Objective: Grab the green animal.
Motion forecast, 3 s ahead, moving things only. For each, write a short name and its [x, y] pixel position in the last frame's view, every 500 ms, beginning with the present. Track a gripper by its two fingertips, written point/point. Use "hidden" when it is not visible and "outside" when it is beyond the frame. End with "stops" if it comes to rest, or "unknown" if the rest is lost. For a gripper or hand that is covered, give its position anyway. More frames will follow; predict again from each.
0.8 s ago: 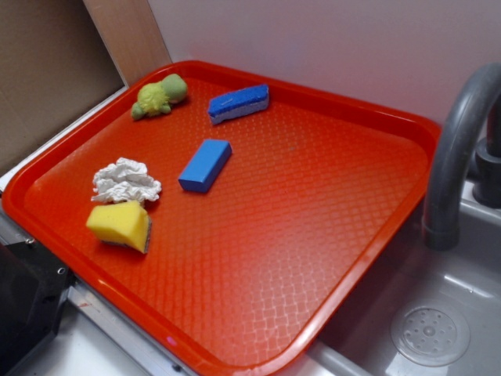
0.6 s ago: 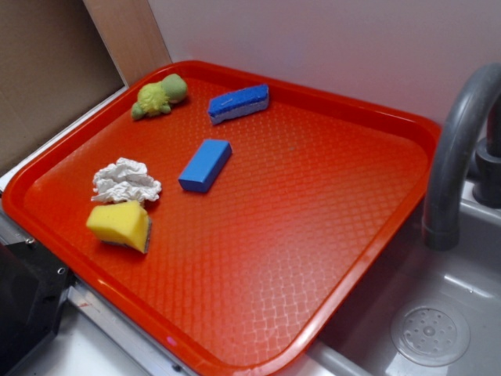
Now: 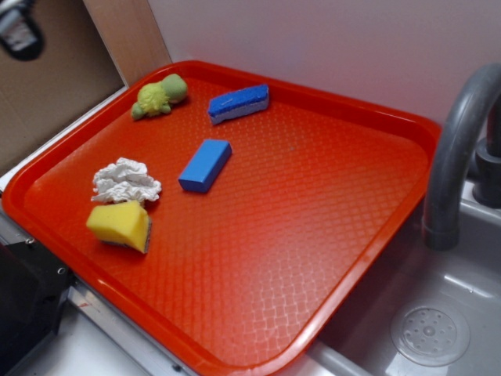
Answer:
green plush turtle: [159, 96] [159, 96] [158, 95] [157, 95] [157, 94] [131, 63] [106, 33]
robot's right gripper: [20, 19]/[38, 38] [96, 24]/[117, 41] [116, 42]/[141, 64] [136, 71]/[157, 92] [148, 81]/[164, 104] [143, 87]/[155, 103] [99, 27]/[122, 43]

